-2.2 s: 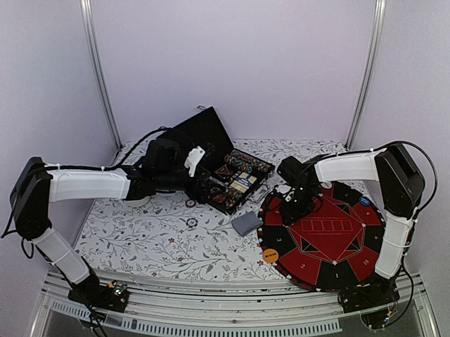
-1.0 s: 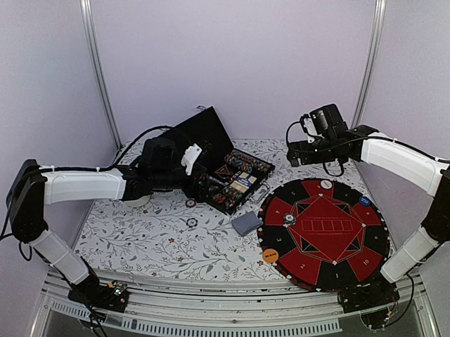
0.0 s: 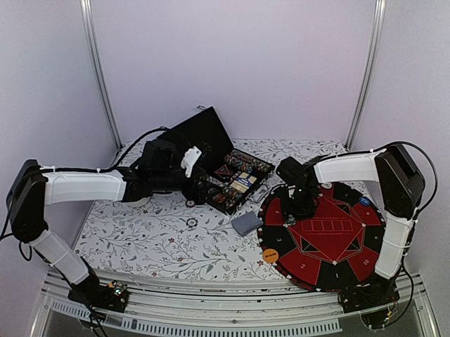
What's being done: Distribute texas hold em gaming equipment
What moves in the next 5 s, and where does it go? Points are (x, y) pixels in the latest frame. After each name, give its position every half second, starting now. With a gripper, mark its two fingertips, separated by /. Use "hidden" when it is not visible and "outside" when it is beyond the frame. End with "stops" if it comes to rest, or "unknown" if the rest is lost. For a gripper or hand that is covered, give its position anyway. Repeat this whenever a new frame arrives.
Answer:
green poker chip stack: (290, 220) (286, 227) (282, 234) (280, 238) stops
robot's left gripper: (205, 173)/(221, 190) (205, 173)/(221, 190) (204, 173)/(220, 190) (201, 174)/(218, 189) (212, 180)/(225, 192) (215, 188)/(226, 199) (213, 188)/(222, 198) (214, 189)/(224, 201) (212, 188)/(222, 200) (213, 189)/(220, 198) (206, 193)/(214, 204)
robot's right gripper: (284, 220)/(300, 219) (287, 222)/(296, 221) (276, 237)/(286, 235) (267, 239)/(290, 233) (281, 213)/(305, 208) (282, 217)/(306, 211) (281, 216)/(305, 210) stops

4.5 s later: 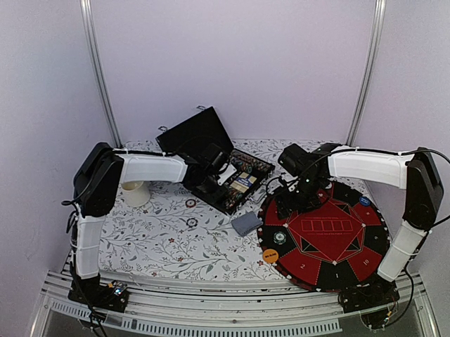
red poker chip stack: hidden (221, 189) (221, 189) (221, 189) (221, 189) (221, 189) (221, 189) (221, 189) hidden hidden (234, 167)
robot's left gripper: (213, 189)/(220, 198) (206, 193)/(215, 204) (216, 187)/(226, 203) (215, 182)/(219, 195) (214, 189)/(219, 201) (217, 189)/(222, 200) (219, 186)/(224, 200) (218, 191)/(222, 202) (217, 193)/(221, 201) (218, 194)/(220, 197) (222, 171)/(224, 173)
robot's right gripper: (280, 217)/(303, 211) (279, 217)/(302, 211) (280, 220)/(303, 214) (279, 218)/(302, 211) (279, 218)/(301, 212) (278, 218)/(301, 212) (278, 220)/(300, 213) (279, 224)/(301, 217) (279, 224)/(301, 217) (279, 224)/(301, 217) (278, 200)/(301, 193)

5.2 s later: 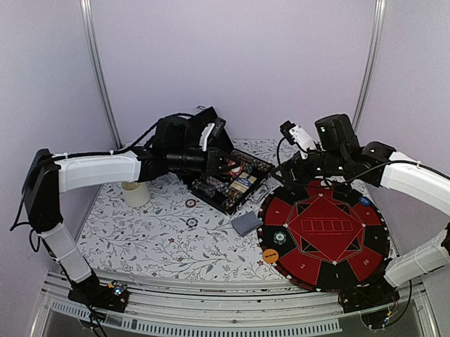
red poker chip stack: (234, 167) (241, 172) hidden hidden hidden (279, 229) (279, 233) stops
robot's left gripper: (237, 163)/(239, 164) (245, 172)/(247, 172) (246, 171)/(247, 170) (246, 169)/(247, 168) (236, 169)/(243, 165) (213, 162)/(223, 160) (210, 166)/(221, 165) (209, 167)/(221, 166) stops
robot's right gripper: (270, 175)/(293, 158) (244, 192)/(250, 161) (236, 186)/(240, 163) (235, 179)/(238, 165) (241, 188)/(244, 175) (275, 238)/(276, 227) (276, 240)/(277, 229) (278, 242)/(279, 231) (277, 241)/(278, 231) (275, 241)/(277, 227) (270, 202)/(286, 180)

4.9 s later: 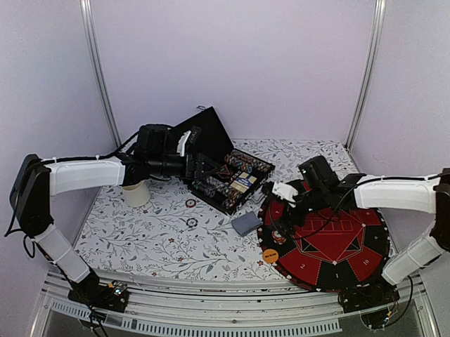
robot's left gripper: (208, 168)/(220, 168) (208, 169)/(220, 169) (207, 169)/(219, 169) (207, 169)/(219, 170) (206, 169)/(218, 170) (206, 169)/(218, 171) (215, 175)/(229, 182) (212, 178)/(225, 187) (205, 182)/(219, 192) (204, 184)/(217, 193) (211, 187)/(222, 196)
robot's right gripper: (270, 227)/(277, 202) (273, 195)/(297, 191) (266, 229)/(289, 226) (271, 236)/(286, 233) (269, 240)/(285, 236) (273, 240)/(284, 237) (273, 235)/(293, 227) (277, 197)/(295, 191) (270, 185)/(286, 179) stops

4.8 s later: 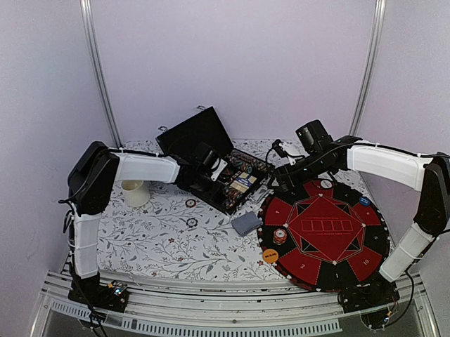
robot's left gripper: (210, 186)/(221, 194) (210, 186)/(223, 198) (205, 183)/(221, 196) (210, 180)/(222, 189) (208, 187)/(220, 195) (202, 185)/(216, 192) (199, 185)/(213, 192) (207, 182)/(219, 190) (207, 185)/(218, 194) (210, 188)/(220, 197) (210, 188)/(220, 199)

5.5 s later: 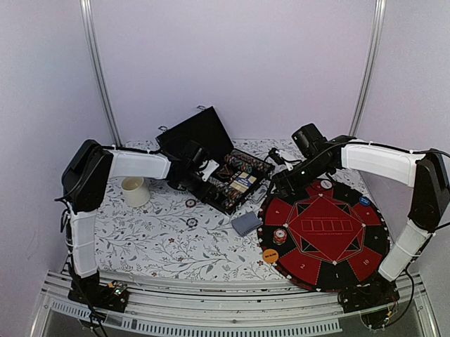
black poker chip stack: (219, 198) (219, 198) (219, 198) (219, 198) (218, 193) (218, 177) (222, 171) (226, 165) (229, 160) hidden hidden
robot's left gripper: (200, 186)/(213, 198) (207, 180)/(221, 193) (210, 186)/(220, 194) (209, 193)/(218, 201) (215, 196)/(218, 199) (222, 170)/(225, 172) (239, 168)/(240, 168) (239, 168)/(241, 167) (233, 169)/(241, 167) (204, 147)/(220, 150) (194, 155)/(212, 161)
robot's right gripper: (268, 195)/(283, 189) (268, 196)/(283, 190) (268, 196)/(283, 191) (268, 196)/(283, 191) (268, 197)/(282, 191) (270, 180)/(284, 167) (243, 187)/(246, 161) (233, 173)/(235, 159) (240, 173)/(242, 159) (299, 162)/(305, 154) (358, 184)/(366, 183)

